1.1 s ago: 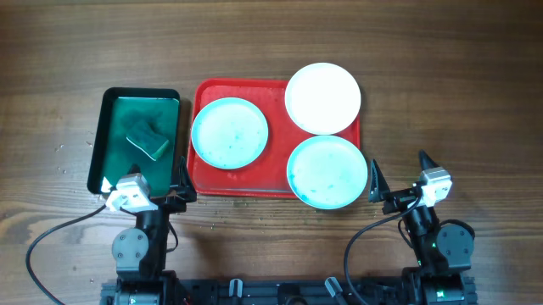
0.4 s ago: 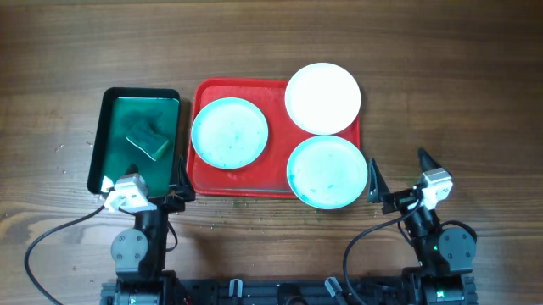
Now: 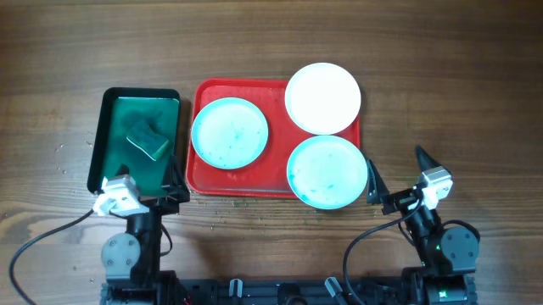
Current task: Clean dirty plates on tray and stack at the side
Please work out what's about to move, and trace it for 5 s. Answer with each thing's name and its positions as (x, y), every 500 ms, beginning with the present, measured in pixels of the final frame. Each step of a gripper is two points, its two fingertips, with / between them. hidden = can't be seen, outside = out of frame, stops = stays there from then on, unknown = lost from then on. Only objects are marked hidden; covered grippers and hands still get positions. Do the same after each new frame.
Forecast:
green sponge: (148, 140) (148, 140) (148, 140) (148, 140) (149, 141) (153, 138) (153, 121) (153, 140) (152, 148) stops
left gripper: (123, 164)/(173, 154) (144, 127)/(174, 138) (165, 89)/(175, 122) (149, 111)/(163, 131) (143, 136)/(162, 139) (142, 143)/(162, 137) (144, 127)/(166, 116) (138, 142)/(161, 130) (129, 146)/(147, 120) (120, 139)/(133, 95) (120, 139)/(133, 95)
right gripper: (369, 158)/(417, 146) (345, 135)/(370, 115) (321, 112)/(322, 84) (308, 114)/(309, 84) (306, 115)/(305, 85) (297, 118)/(296, 89) (271, 128)/(272, 100) (294, 121)/(295, 92) (359, 142)/(358, 98) (411, 169)/(419, 116) (367, 162)/(422, 138)

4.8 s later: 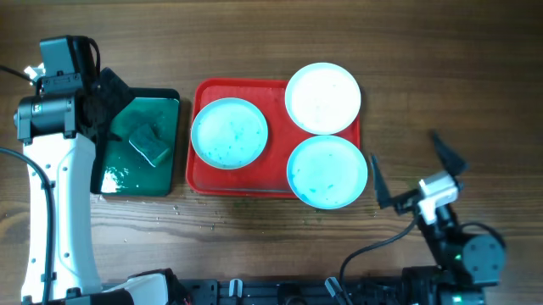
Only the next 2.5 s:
left gripper: (120, 139)/(133, 95) (120, 139)/(133, 95) (124, 150)/(160, 130) (127, 159)/(181, 158) (125, 161)/(180, 158) (124, 163)/(178, 158)
right gripper: (373, 155)/(434, 133) (353, 175)/(399, 149) stops

